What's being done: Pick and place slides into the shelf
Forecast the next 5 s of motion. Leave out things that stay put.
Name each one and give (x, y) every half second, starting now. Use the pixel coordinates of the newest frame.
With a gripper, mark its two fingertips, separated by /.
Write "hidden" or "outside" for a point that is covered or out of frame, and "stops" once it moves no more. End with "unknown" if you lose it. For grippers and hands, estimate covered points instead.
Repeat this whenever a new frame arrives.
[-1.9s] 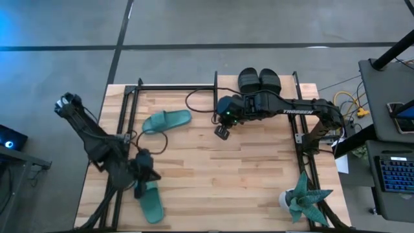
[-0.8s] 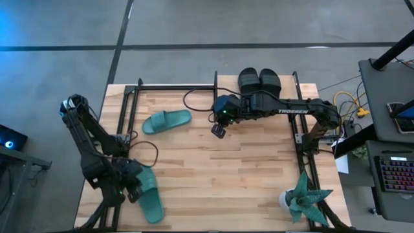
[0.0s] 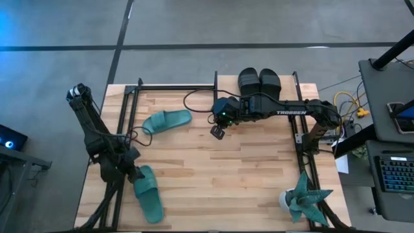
green slide sandal: (149, 194) (150, 195) (151, 199) (154, 201) (166, 195) (189, 181) (211, 169) (223, 167) (226, 165) stops
robot's left gripper: (141, 176)/(143, 179) (142, 176)/(144, 179) (147, 187)/(148, 189) (149, 193)/(149, 194) (159, 187)/(159, 187) (183, 166)/(183, 166) (208, 163)/(208, 163) (225, 154)/(225, 155) (225, 141)/(226, 148) (209, 154)/(210, 160) (216, 163)/(216, 163)
robot's right gripper: (214, 120)/(215, 120) (215, 120)/(215, 120) (214, 120)/(214, 120) (214, 120)/(214, 120) (213, 120)/(213, 120) (221, 111)/(221, 111) (231, 116)/(232, 116) (238, 122)/(238, 122) stops

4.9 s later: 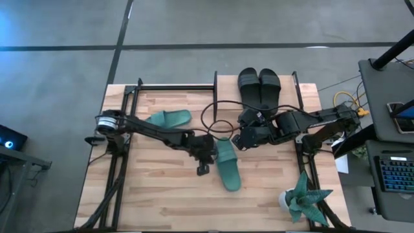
green slide sandal: (227, 164) (230, 164) (233, 163) (233, 163) (233, 163) (233, 162) (236, 144) (244, 124) (247, 116) stops
robot's left gripper: (214, 163)/(214, 163) (223, 158)/(223, 158) (210, 154)/(211, 155) (190, 144)/(190, 145) (180, 148)/(181, 148) (181, 149)/(181, 149) (181, 149)/(181, 149) (181, 150)/(181, 150) (180, 150)/(180, 151) (171, 129)/(171, 129) (162, 123)/(167, 125)
robot's right gripper: (239, 121)/(239, 120) (239, 122)/(239, 122) (240, 147)/(240, 147) (238, 176)/(238, 176) (242, 193)/(242, 193) (235, 194)/(235, 194) (227, 166)/(227, 166) (235, 143)/(235, 143) (233, 141)/(233, 141) (224, 147)/(224, 147) (215, 141)/(216, 140)

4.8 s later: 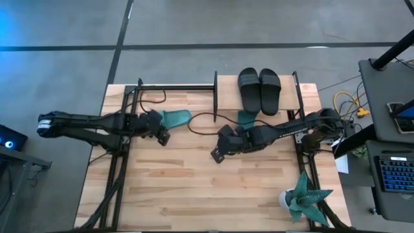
green slide sandal: (166, 121) (166, 121) (166, 121) (167, 121) (171, 120) (183, 118) (186, 118) (186, 118) (187, 118) (187, 116) (190, 119)
robot's left gripper: (166, 128)/(168, 129) (152, 123)/(159, 124) (153, 130)/(159, 130) (155, 130)/(161, 129) (158, 124)/(164, 123) (176, 123)/(177, 123) (182, 118)/(182, 118) (173, 126)/(174, 130) (176, 122)/(177, 129) (182, 121)/(184, 125) (187, 115)/(187, 115)
robot's right gripper: (219, 144)/(219, 144) (217, 137)/(219, 135) (217, 132)/(224, 126) (218, 131)/(224, 124) (219, 128)/(226, 121) (219, 128)/(225, 122) (220, 128)/(226, 122) (223, 129)/(229, 122) (225, 129)/(231, 122) stops

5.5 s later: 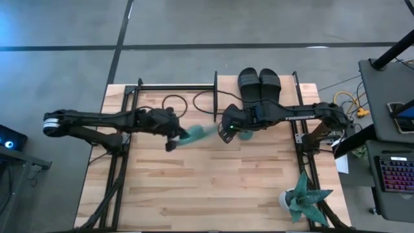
green slide sandal: (196, 135) (198, 156) (206, 165) (217, 166) (226, 157) (227, 158) (226, 159) (227, 161) (236, 163) (246, 166) (246, 166)
robot's left gripper: (186, 131)/(186, 131) (185, 146)/(185, 146) (196, 154)/(196, 154) (211, 157)/(211, 157) (219, 148)/(219, 149) (215, 148)/(214, 155) (196, 153)/(196, 160) (198, 160)/(198, 167) (211, 154)/(211, 161) (222, 153)/(223, 160) (207, 148)/(208, 155)
robot's right gripper: (226, 127)/(232, 121) (230, 122)/(237, 117) (239, 126)/(246, 121) (239, 131)/(246, 127) (235, 136)/(243, 132) (235, 136)/(243, 132) (237, 138)/(245, 133) (238, 139)/(246, 134) (239, 139)/(246, 135) (241, 145)/(249, 140) (249, 165)/(255, 160)

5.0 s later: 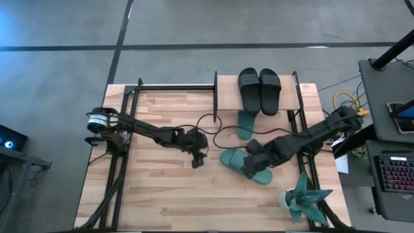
green slide sandal: (246, 166) (246, 166) (246, 166) (246, 166) (245, 166) (245, 166) (253, 164) (263, 162) (273, 159) stops
robot's left gripper: (207, 148)/(208, 155) (192, 151)/(194, 157) (191, 151)/(193, 157) (192, 152)/(194, 158) (200, 155)/(202, 162) stops
robot's right gripper: (249, 165)/(255, 160) (259, 164)/(259, 164) (254, 170)/(255, 170) (243, 176)/(243, 176) (235, 171)/(235, 171) (226, 171)/(226, 171) (238, 157)/(239, 157) (251, 152)/(251, 152) (265, 147)/(266, 147) (259, 151)/(259, 151) (274, 170)/(274, 170)

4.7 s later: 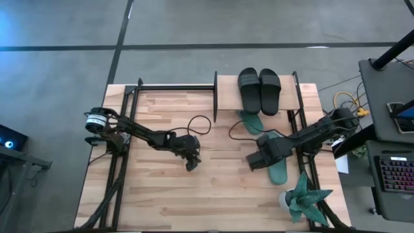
green slide sandal: (275, 159) (275, 159) (274, 160) (274, 162) (275, 158) (277, 145) (279, 126) (279, 125) stops
robot's right gripper: (267, 157)/(267, 157) (274, 173)/(274, 173) (274, 183)/(274, 183) (272, 190)/(272, 190) (272, 189)/(273, 189) (274, 170)/(274, 170) (278, 150)/(278, 150) (266, 146)/(266, 146) (264, 132)/(264, 132) (260, 124)/(260, 124) (257, 129)/(257, 129)

